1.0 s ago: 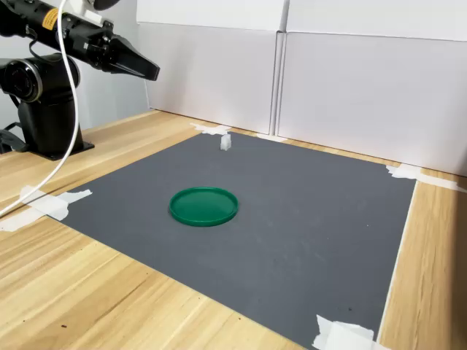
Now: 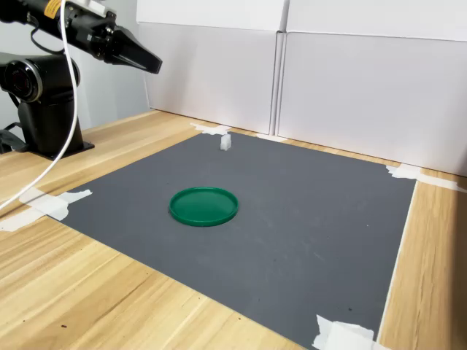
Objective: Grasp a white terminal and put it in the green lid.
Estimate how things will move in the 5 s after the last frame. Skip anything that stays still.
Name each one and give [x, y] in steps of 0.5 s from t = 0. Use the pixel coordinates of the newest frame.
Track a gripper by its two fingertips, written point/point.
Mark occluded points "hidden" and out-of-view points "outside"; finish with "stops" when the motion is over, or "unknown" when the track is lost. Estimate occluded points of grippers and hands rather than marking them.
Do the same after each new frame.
black robot gripper: [161, 65]/[158, 67] [187, 36]/[185, 39] [212, 47]/[213, 50] [211, 74]/[214, 75] [214, 81]/[225, 80] [212, 84]/[236, 82] [210, 97]/[240, 95] [205, 116]/[233, 117] [208, 134]/[236, 137] [210, 139]/[236, 146] [216, 140]/[232, 145]

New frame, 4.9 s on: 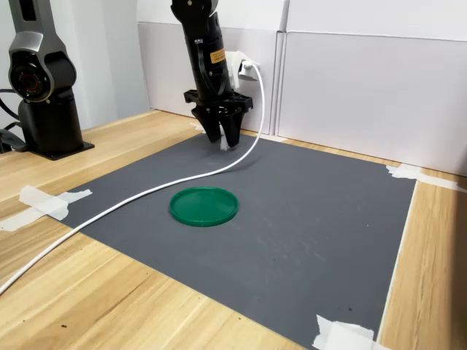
white terminal: [225, 142] [224, 141] [229, 108] [231, 79] [216, 98] [200, 152] [209, 178] [205, 190] stops
black robot gripper: [215, 140]/[233, 145] [220, 141]/[228, 143] [225, 107]/[234, 110] [226, 77]/[236, 82] [215, 95]/[220, 99] [201, 149]/[203, 154] [211, 176]/[212, 181] [208, 188]/[210, 193] [217, 165]/[208, 163] [208, 52]/[204, 56] [163, 14]/[163, 32]

